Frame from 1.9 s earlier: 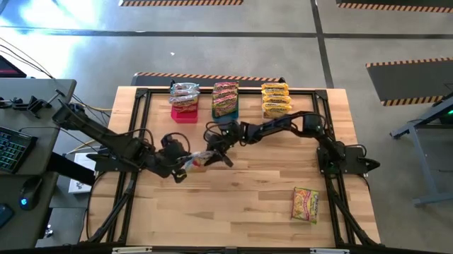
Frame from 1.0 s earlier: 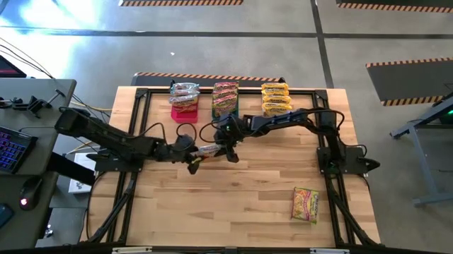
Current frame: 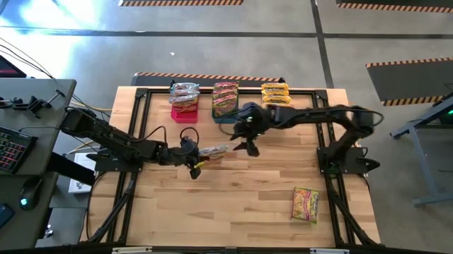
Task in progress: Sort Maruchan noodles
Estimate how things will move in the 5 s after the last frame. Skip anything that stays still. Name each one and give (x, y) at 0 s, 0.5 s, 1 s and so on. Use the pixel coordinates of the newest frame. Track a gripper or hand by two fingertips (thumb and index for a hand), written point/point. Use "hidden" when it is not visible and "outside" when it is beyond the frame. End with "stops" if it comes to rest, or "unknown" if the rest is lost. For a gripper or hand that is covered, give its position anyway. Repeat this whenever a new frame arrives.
light blue noodle packet: (211, 155) (218, 146) (222, 140) (222, 139) (223, 138) (223, 139) (223, 137) (219, 134) (201, 126) (189, 108) (182, 101)
robot's left gripper: (208, 156)/(209, 157) (217, 148)/(217, 149) (220, 141)/(220, 142) (220, 137)/(221, 141) (205, 138)/(207, 146) (208, 130)/(210, 140) (220, 132)/(221, 144) (219, 135)/(219, 138) (197, 126)/(197, 129) (183, 106)/(183, 109) (182, 105)/(182, 108)
robot's right gripper: (233, 149)/(230, 141) (239, 150)/(237, 142) (232, 149)/(229, 139) (230, 145)/(229, 140) (231, 142)/(230, 138) (226, 143)/(225, 138) (225, 142)/(224, 137) (225, 142)/(224, 134) (229, 135)/(229, 127) (232, 136)/(231, 132) (232, 137)/(231, 133)

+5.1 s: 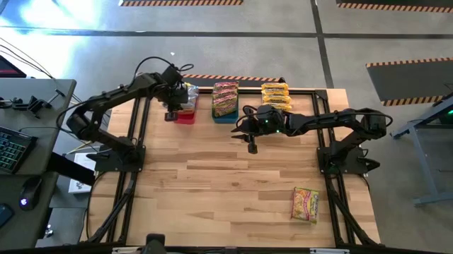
green and pink noodle packet: (305, 205) (305, 205) (305, 205) (305, 205) (305, 205) (305, 205) (305, 205) (305, 205) (305, 205) (305, 205) (299, 197)
robot's left gripper: (182, 106)/(182, 108) (185, 108)/(184, 112) (185, 104)/(185, 110) (183, 99)/(184, 105) (176, 107)/(176, 107) (181, 97)/(181, 98) (199, 109)/(200, 110) (209, 123)/(209, 124) (213, 125)/(213, 126) stops
robot's right gripper: (232, 137)/(231, 133) (232, 137)/(231, 133) (232, 137)/(232, 133) (232, 137)/(232, 134) (233, 138)/(233, 134) (233, 136)/(233, 132) (269, 161)/(269, 160) (300, 199)/(300, 199) (297, 197)/(297, 197) (295, 201)/(295, 201) (311, 202)/(311, 202)

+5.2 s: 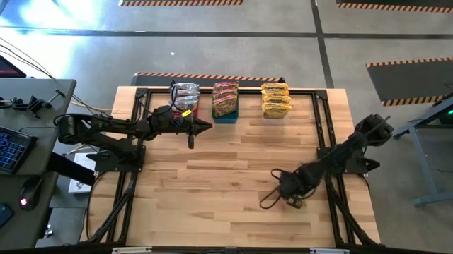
green and pink noodle packet: (294, 192) (277, 185) (261, 181) (252, 180) (252, 180) (253, 179) (254, 178) (253, 169) (254, 155) (258, 147) (255, 147)
robot's left gripper: (213, 125)/(213, 126) (213, 126)/(213, 126) (214, 134)/(214, 135) (225, 152)/(226, 155) (243, 160)/(243, 166) (248, 166)/(247, 172) (247, 170)/(247, 170) (248, 159)/(248, 159) (247, 148)/(247, 148) (251, 137)/(251, 137) (250, 131)/(250, 131)
robot's right gripper: (298, 191)/(298, 191) (289, 188)/(289, 188) (274, 176)/(274, 176) (252, 163)/(252, 163) (250, 163)/(250, 163) (250, 163)/(250, 163) (259, 161)/(259, 161) (267, 166)/(268, 164) (262, 159)/(262, 150) (261, 150)/(260, 142) (253, 148)/(253, 142)

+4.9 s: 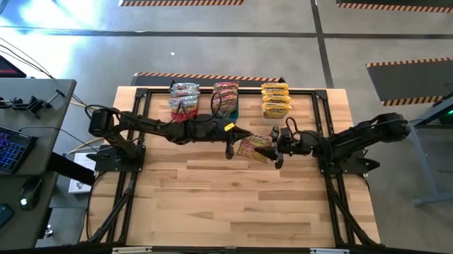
green and pink noodle packet: (256, 148) (251, 144) (244, 142) (236, 139) (232, 131) (229, 120) (226, 110) stops
robot's left gripper: (251, 133)/(251, 133) (237, 127)/(238, 131) (229, 128)/(229, 132) (229, 128)/(229, 137) (231, 132)/(230, 141) (230, 131)/(230, 134) (225, 112)/(225, 114) (223, 105)/(224, 107) stops
robot's right gripper: (255, 149)/(254, 142) (250, 146)/(250, 141) (243, 146)/(243, 141) (234, 143)/(233, 138) (231, 139)/(231, 134) (231, 138)/(231, 131) (248, 128)/(250, 120) (254, 122)/(255, 120) (255, 122)/(255, 122) stops

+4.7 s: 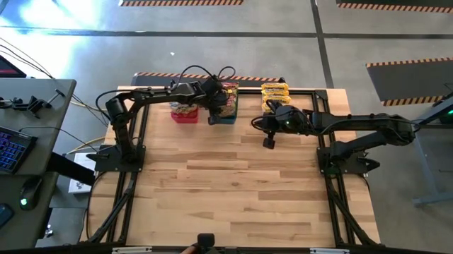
hand on the left: (193, 253)/(195, 247) outside outside outside outside outside outside outside outside outside (41, 219)/(27, 202)
robot's left gripper: (221, 106)/(222, 111) (222, 99)/(223, 106) (230, 102)/(230, 107) (218, 114)/(218, 114) (204, 120)/(204, 120) (190, 123)/(190, 123) (184, 119)/(184, 119) (176, 116)/(176, 116) (171, 114)/(171, 114) stops
robot's right gripper: (254, 124)/(254, 124) (255, 124)/(255, 124) (255, 127)/(255, 127) (267, 127)/(267, 127) (279, 128)/(279, 128) (288, 125)/(288, 125) (287, 124)/(287, 124) (289, 119)/(289, 119) stops

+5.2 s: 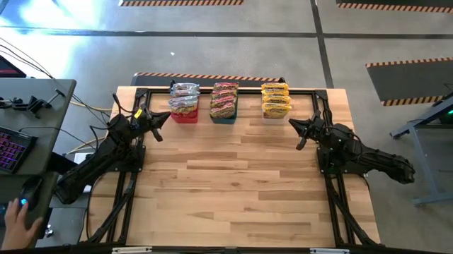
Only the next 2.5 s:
hand on the left: (41, 219)/(27, 202) (39, 206)/(29, 189) (38, 200)/(32, 184) stops

